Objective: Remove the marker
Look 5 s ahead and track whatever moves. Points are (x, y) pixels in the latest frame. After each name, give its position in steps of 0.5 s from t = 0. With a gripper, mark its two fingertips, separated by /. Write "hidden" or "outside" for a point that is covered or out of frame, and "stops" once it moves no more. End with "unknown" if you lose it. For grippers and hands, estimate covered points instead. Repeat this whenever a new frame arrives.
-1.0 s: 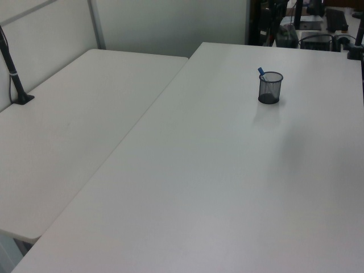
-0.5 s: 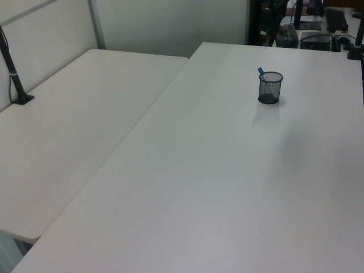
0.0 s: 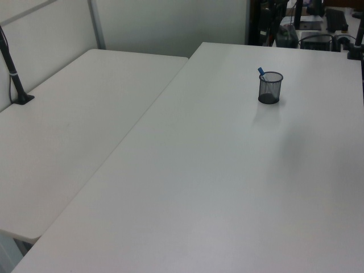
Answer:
blue and white marker: (268, 84) (268, 84) (268, 84) (268, 84) (268, 84) (268, 84) (268, 84) (268, 69) (273, 44) (273, 63) (263, 102)
gripper: (273, 33)/(262, 42) (272, 32)/(264, 42) (277, 28)/(274, 40) (272, 49)/(267, 62) (268, 56)/(262, 68) (262, 65)/(256, 75) (259, 71)/(257, 74) (258, 59)/(257, 61) (264, 23)/(262, 25) (262, 44)/(261, 46) (248, 90)/(247, 92)

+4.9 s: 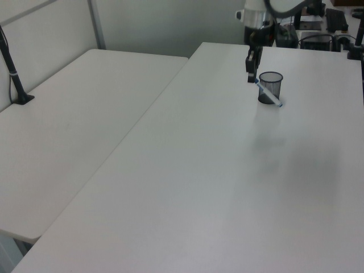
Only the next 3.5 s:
blue and white marker: (267, 92) (255, 124) (251, 132) stops
gripper: (252, 80)/(251, 82) (240, 113)/(239, 116) (235, 120)/(233, 124) (236, 115)/(229, 125) (241, 85)/(232, 96) (265, 49)/(254, 60) (278, 35)/(267, 46) (279, 31)/(271, 42)

